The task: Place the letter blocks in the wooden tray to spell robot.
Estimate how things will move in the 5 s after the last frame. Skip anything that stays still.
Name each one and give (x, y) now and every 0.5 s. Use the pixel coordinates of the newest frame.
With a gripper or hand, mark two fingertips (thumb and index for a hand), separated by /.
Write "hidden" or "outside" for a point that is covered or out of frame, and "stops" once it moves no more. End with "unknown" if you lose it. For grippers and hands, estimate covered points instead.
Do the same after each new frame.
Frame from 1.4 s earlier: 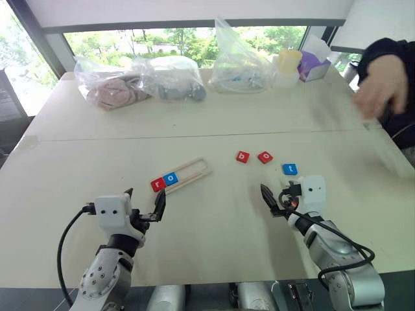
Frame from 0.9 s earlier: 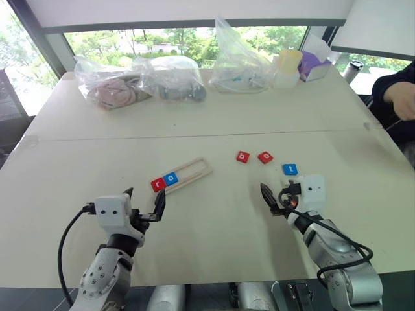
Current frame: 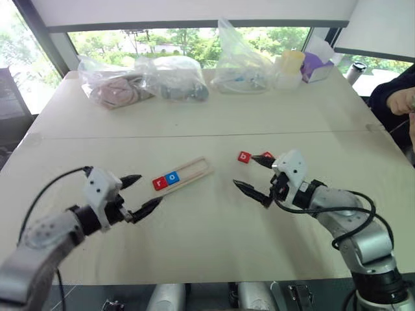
wooden tray: (183, 176) (183, 176) (182, 176) (183, 176) (183, 177) (184, 179) (188, 182) (209, 193) (229, 204) (233, 207) (222, 207)
red letter r block: (160, 183) (160, 183) (159, 183) (160, 183) (160, 184) (162, 185) (165, 188) (184, 195) (203, 202) (207, 203) (196, 205)
blue letter o block: (172, 178) (172, 178) (171, 178) (172, 178) (172, 179) (174, 179) (178, 183) (199, 193) (218, 202) (222, 203) (211, 204)
red letter b block: (244, 157) (244, 157) (244, 157) (244, 157) (244, 157) (244, 158) (246, 159) (251, 160) (255, 161) (256, 161) (242, 160)
left gripper: (142, 176)/(163, 197) (148, 175)/(164, 196) (154, 175)/(165, 196) (159, 174)/(167, 196) (158, 174)/(167, 197) (160, 176)/(168, 198) (164, 179)/(171, 201) (185, 186)/(188, 209) (205, 191)/(204, 216) (209, 189)/(207, 218) (187, 195)/(187, 225)
right gripper: (233, 180)/(250, 157) (232, 184)/(248, 159) (231, 188)/(245, 161) (230, 188)/(244, 162) (230, 188)/(244, 162) (230, 188)/(243, 162) (230, 189)/(243, 162) (231, 188)/(246, 161) (234, 186)/(250, 160) (235, 187)/(251, 160) (234, 182)/(250, 157)
human hand on the left: (410, 100)/(414, 97) (410, 100)/(413, 96) (409, 100)/(413, 94) (409, 101)/(413, 94) (406, 102)/(411, 92) (407, 103)/(412, 92) (410, 103)/(413, 94) (414, 114)/(414, 104) (414, 119)/(414, 112) (414, 121)/(414, 113) (402, 108)/(405, 96)
human hand on the right: (411, 114)/(414, 111) (410, 113)/(414, 111) (409, 113)/(414, 110) (409, 113)/(414, 110) (408, 111)/(414, 110) (408, 111)/(414, 110) (409, 113)/(414, 112) outside outside outside (399, 110)/(413, 112)

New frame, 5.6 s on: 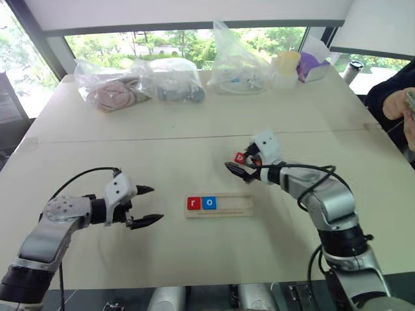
red letter b block: (241, 158) (240, 158) (239, 157) (238, 156) hidden hidden (263, 170) (284, 194) stops
left gripper: (154, 189)/(164, 215) (161, 185)/(173, 210) (167, 184)/(178, 209) (171, 183)/(184, 208) (172, 183)/(186, 207) (174, 179)/(188, 204) (178, 181)/(190, 205) (172, 180)/(184, 207) (167, 178)/(179, 205) (156, 176)/(169, 202) (154, 176)/(168, 202)
right gripper: (225, 163)/(245, 150) (230, 161)/(244, 150) (226, 154)/(250, 152) (224, 159)/(249, 154) (230, 159)/(246, 155) (230, 157)/(246, 154) (254, 166)/(269, 163) (274, 187)/(290, 185) (276, 196)/(288, 186) (277, 208)/(282, 183) (280, 211)/(279, 181)

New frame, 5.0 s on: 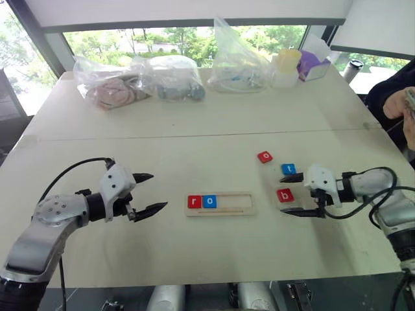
red letter b block: (285, 195) (285, 194) (262, 200) (239, 201) (225, 201) stops
red letter o block: (265, 157) (265, 158) (263, 157) (264, 157) (264, 157) (264, 157) (264, 157) (264, 157) (263, 157) (265, 161) (274, 180)
left gripper: (154, 176)/(168, 202) (155, 178)/(168, 204) (158, 178)/(172, 205) (163, 180)/(177, 208) (168, 181)/(180, 211) (169, 182)/(182, 211) (168, 180)/(182, 209) (175, 179)/(188, 208) (177, 177)/(189, 207) (177, 179)/(190, 208) (181, 176)/(192, 206)
right gripper: (280, 211)/(279, 181) (283, 203)/(282, 187) (262, 208)/(260, 193) (239, 208)/(237, 193) (225, 208)/(223, 193) (224, 213)/(220, 192) (225, 203)/(222, 174) (240, 157)/(261, 146) (251, 158)/(263, 149) (255, 162)/(265, 154) (260, 180)/(274, 169)

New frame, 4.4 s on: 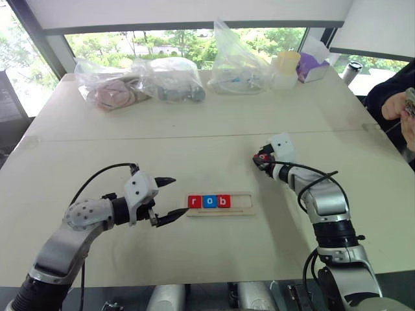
red letter o block: (263, 157) (272, 177) (282, 196) (285, 203) (286, 203) (273, 200) (254, 197) (247, 199) (243, 200) stops
left gripper: (176, 179)/(189, 208) (180, 176)/(192, 206) (184, 173)/(194, 205) stops
right gripper: (254, 159)/(263, 151) (259, 177)/(272, 166) (264, 194)/(282, 182) (291, 212)/(298, 186) (292, 218)/(289, 189) (275, 209)/(273, 191) (255, 205)/(254, 190) (248, 206)/(248, 191) (243, 207)/(243, 192) (244, 215)/(242, 187) (248, 192)/(252, 164)
human hand on the left: (403, 105)/(408, 93) (406, 105)/(410, 93) (408, 104)/(412, 93) (405, 104)/(410, 92) (406, 104)/(411, 92) (406, 104)/(410, 92) (409, 108)/(413, 96) (412, 112)/(414, 101) stops
human hand on the right: (403, 112)/(414, 113) (405, 112)/(414, 112) (407, 111)/(414, 111) (404, 109)/(414, 110) (405, 110)/(414, 110) (405, 110)/(414, 110) (410, 112)/(414, 111) (412, 115)/(414, 113) stops

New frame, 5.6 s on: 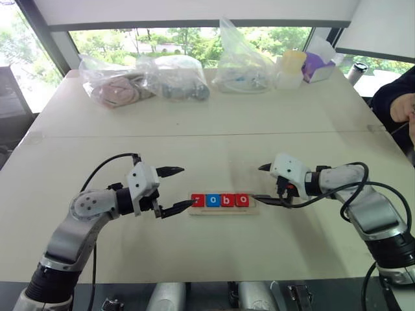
red letter b block: (228, 200) (228, 200) (221, 200) stops
red letter o block: (242, 200) (243, 200) (234, 200) stops
blue letter t block: hidden (293, 170) (292, 170) (293, 170) (293, 170) (296, 173) (293, 197) (291, 204) (290, 205) (289, 205) (269, 192)
left gripper: (185, 169)/(196, 200) (185, 169)/(196, 200) (185, 169)/(196, 200) (188, 169)/(199, 201) (193, 168)/(202, 199) (194, 168)/(204, 199) (196, 168)/(205, 199) (195, 169)/(204, 201) (194, 170)/(200, 202) (191, 166)/(199, 199) (189, 165)/(197, 198)
right gripper: (252, 197)/(258, 168) (250, 201)/(255, 173) (240, 204)/(245, 176) (257, 186)/(269, 167) (278, 169)/(293, 159) (285, 171)/(302, 167) (283, 195)/(301, 193) (285, 206)/(299, 196) (290, 214)/(298, 190) (284, 218)/(289, 192) (265, 200)/(267, 184)
human hand on the left: (412, 113)/(414, 102) (409, 102)/(412, 85) (405, 102)/(410, 85) (408, 103)/(412, 87) (410, 104)/(414, 89) stops

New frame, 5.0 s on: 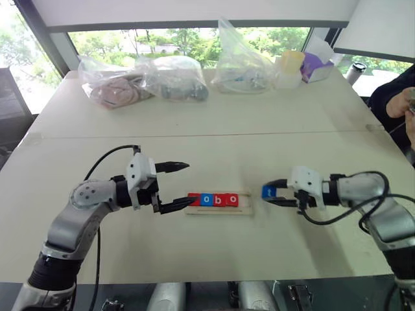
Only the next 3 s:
blue letter t block: (269, 192) (253, 201) (249, 198) (248, 200) stops
right gripper: (265, 200)/(267, 184) (251, 209)/(247, 194) (246, 206)/(243, 191) (245, 211)/(241, 189) (243, 216)/(239, 186) (245, 213)/(242, 183) (246, 209)/(245, 179)

